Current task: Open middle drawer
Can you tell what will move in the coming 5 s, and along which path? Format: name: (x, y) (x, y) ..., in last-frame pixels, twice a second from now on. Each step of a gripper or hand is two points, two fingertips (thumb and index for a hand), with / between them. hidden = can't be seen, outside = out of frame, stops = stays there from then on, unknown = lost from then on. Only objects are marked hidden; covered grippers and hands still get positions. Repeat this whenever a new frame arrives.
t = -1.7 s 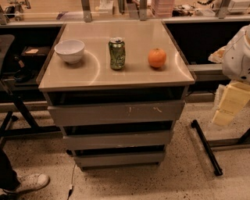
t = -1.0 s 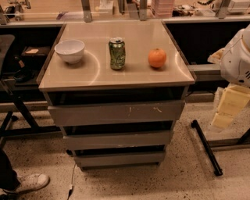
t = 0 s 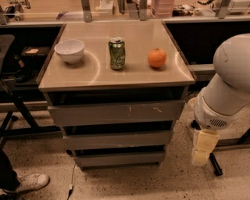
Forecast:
robot gripper: (198, 164)/(189, 102) (190, 171)/(182, 114) (183, 179)/(175, 126) (173, 183)/(168, 134) (160, 178)/(157, 134) (151, 175)/(150, 135) (148, 174)/(148, 134) (144, 170)/(145, 133) (143, 165)/(144, 130) (141, 162)/(143, 130) (139, 158)/(142, 127)

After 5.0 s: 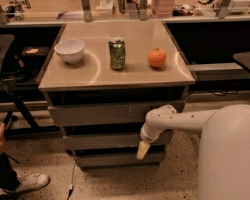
gray wooden drawer: (118, 135) (118, 135) (118, 135) (118, 135) (118, 136) (118, 137) (118, 137) (118, 138) (118, 139) (119, 142) (119, 144)
robot gripper: (139, 158)/(142, 127) (138, 159)/(141, 130) (137, 159)/(141, 132) (138, 158)/(140, 136) (139, 153)/(139, 140) (141, 148)/(140, 144) (141, 147)/(140, 144) (141, 147)/(140, 145) (142, 148)/(141, 145) (142, 151)/(142, 148) (143, 154)/(142, 150)
human hand: (0, 132)/(4, 124) (1, 136)/(7, 126) (1, 139)/(11, 127) (0, 138)/(4, 139) outside outside outside outside outside outside outside

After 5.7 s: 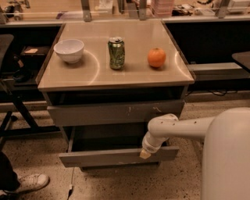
gray wooden drawer: (119, 146) (119, 147) (119, 149) (119, 150) (120, 152) (120, 153) (120, 154) (120, 155) (120, 156) stops
robot gripper: (143, 157)/(143, 153) (144, 161)/(144, 156) (145, 164)/(145, 159) (146, 166)/(146, 161) (146, 168)/(146, 164) (147, 170)/(147, 166) (147, 173)/(147, 168) (149, 175)/(149, 170) (150, 177)/(150, 172) (151, 179)/(151, 174) (151, 180)/(151, 175)

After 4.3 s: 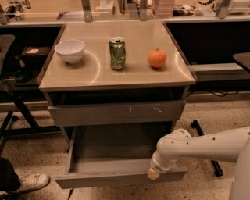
gray wooden drawer: (120, 157) (120, 158) (120, 158) (121, 159) (121, 161) (121, 162) (121, 163) (121, 164) stops
robot gripper: (151, 179)/(151, 174) (151, 179)/(151, 175) (151, 181)/(151, 176) (152, 183)/(152, 179) (153, 186)/(153, 181) (154, 188)/(154, 183) (155, 190)/(154, 186) (155, 192)/(155, 187) (160, 196)/(159, 191) (167, 198)/(165, 198) (167, 198)/(165, 195)

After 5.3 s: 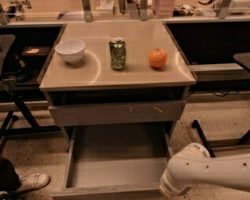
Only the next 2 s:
robot gripper: (164, 195)/(162, 189) (161, 192)/(160, 187) (161, 192)/(159, 187) (167, 194)/(166, 188) (187, 198)/(185, 191)

